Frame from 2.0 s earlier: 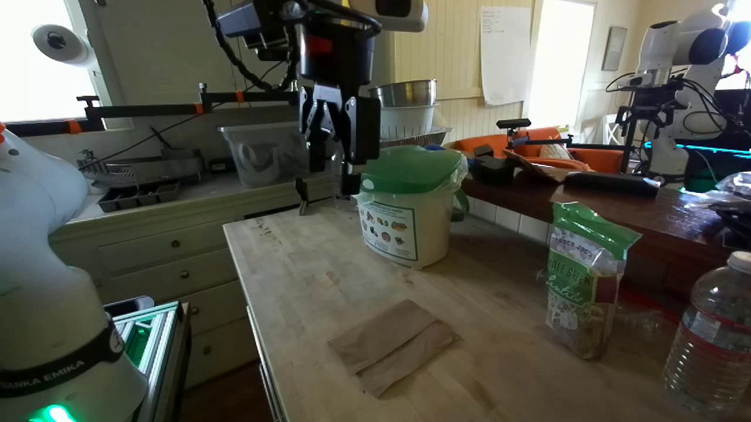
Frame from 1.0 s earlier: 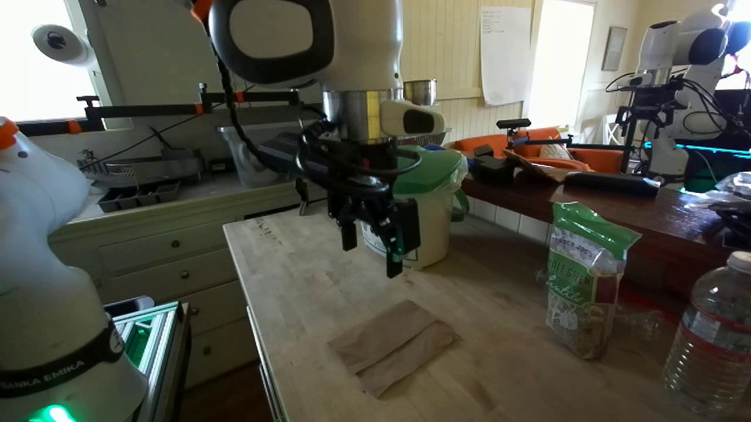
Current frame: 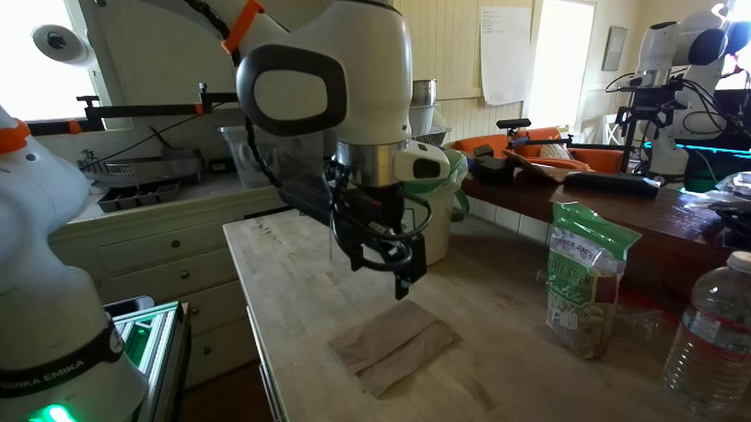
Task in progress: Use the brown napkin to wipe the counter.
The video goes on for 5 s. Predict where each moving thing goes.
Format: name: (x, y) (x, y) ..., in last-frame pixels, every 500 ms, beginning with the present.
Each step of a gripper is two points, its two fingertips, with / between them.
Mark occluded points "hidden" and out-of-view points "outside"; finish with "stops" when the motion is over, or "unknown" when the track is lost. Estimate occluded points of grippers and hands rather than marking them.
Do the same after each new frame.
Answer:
brown paper napkin: (394, 346) (394, 346) (394, 346) (398, 347) (399, 360) (401, 375) (389, 355) (375, 326) (367, 306) (373, 306) (393, 333)
gripper: (400, 295)/(358, 270) (409, 325)/(367, 300) (409, 335)/(372, 308) (405, 340)/(388, 326) (407, 346)/(406, 346) (399, 368)/(398, 367) (382, 345)/(382, 344) (367, 321)/(366, 321) (359, 302)/(359, 302) (363, 298)/(363, 297) (392, 326)/(391, 325)

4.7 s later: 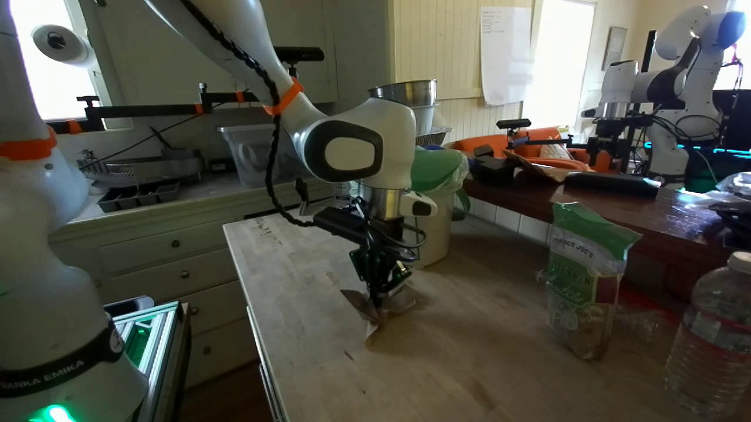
brown paper napkin: (379, 311) (402, 356) (415, 393) hidden (402, 400) (386, 357) (371, 315) (369, 308) (414, 327) (421, 357) (429, 386)
gripper: (375, 305)/(375, 305) (404, 351)/(404, 350) (425, 409)/(425, 408) outside (397, 400)/(396, 399) (379, 339)/(378, 338) (364, 312)/(363, 311) (361, 307)/(360, 307) (407, 321)/(407, 321) (435, 339)/(434, 339) (416, 380)/(415, 379)

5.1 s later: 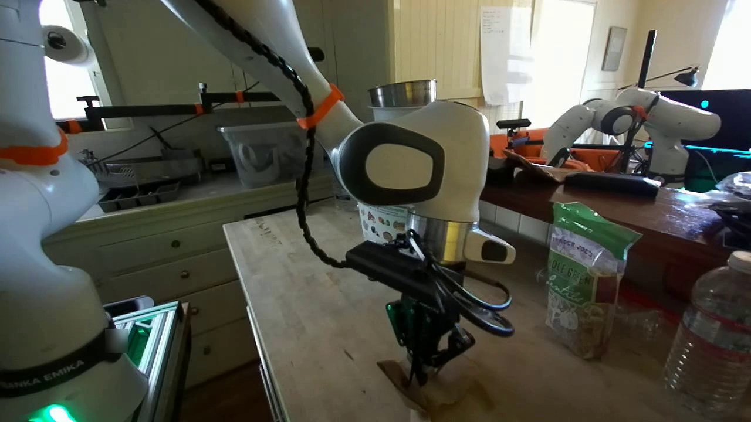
brown paper napkin: (429, 390) (469, 405) (460, 417) hidden hidden (461, 396) (438, 381) (412, 364) (402, 365) (394, 367) (394, 367)
gripper: (418, 383)/(418, 383) (472, 399)/(471, 398) outside outside (446, 421)/(445, 420) (455, 390)/(455, 389) (430, 373)/(429, 372) (401, 355)/(400, 355) (402, 359)/(384, 346) (408, 353)/(368, 325) (415, 328)/(372, 303)

